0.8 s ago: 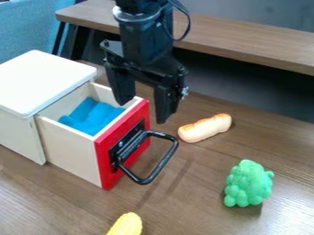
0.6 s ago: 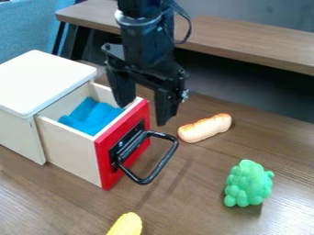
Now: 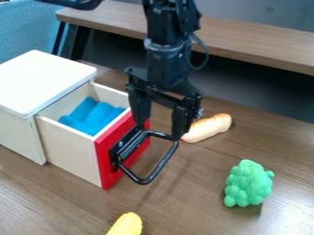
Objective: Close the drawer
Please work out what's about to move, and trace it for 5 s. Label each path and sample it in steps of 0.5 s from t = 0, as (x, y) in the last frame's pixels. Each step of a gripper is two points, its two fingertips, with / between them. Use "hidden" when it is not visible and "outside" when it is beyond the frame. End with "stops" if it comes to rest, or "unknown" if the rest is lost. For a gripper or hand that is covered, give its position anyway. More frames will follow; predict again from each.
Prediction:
red-fronted wooden drawer: (92, 132) (92, 132) (88, 130) (81, 128) (70, 123) (59, 118) (47, 112) (38, 108) stops
black robot gripper: (141, 123)/(176, 141) (130, 137)/(163, 152) (122, 143)/(153, 157) (115, 143)/(144, 158) (105, 139)/(133, 155) (92, 132)/(120, 148) (78, 124)/(105, 139) (65, 122)/(91, 138) (70, 126)/(98, 143) (102, 110)/(132, 126) (123, 68)/(158, 80)

